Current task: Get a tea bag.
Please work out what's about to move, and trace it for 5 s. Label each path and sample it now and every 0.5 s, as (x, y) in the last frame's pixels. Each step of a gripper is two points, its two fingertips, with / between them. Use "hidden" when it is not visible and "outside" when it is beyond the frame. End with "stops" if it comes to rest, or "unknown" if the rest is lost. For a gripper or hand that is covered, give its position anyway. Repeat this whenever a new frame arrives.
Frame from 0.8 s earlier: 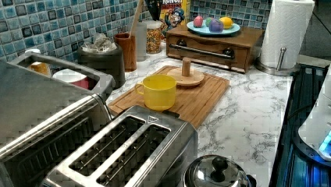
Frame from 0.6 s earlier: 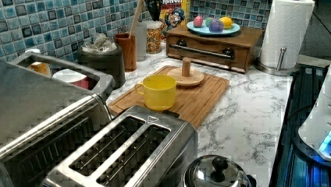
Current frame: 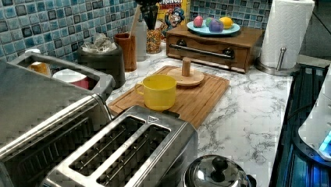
black robot gripper: (150, 29)/(153, 29) (134, 29)/(137, 29) (115, 21)/(137, 22) (109, 23)/(134, 24) (99, 30)/(124, 30) (90, 34)/(115, 34) (95, 37)/(109, 37) (102, 39)/(104, 39) (103, 33)/(105, 33) (113, 17)/(116, 17) (125, 20)/(128, 20)

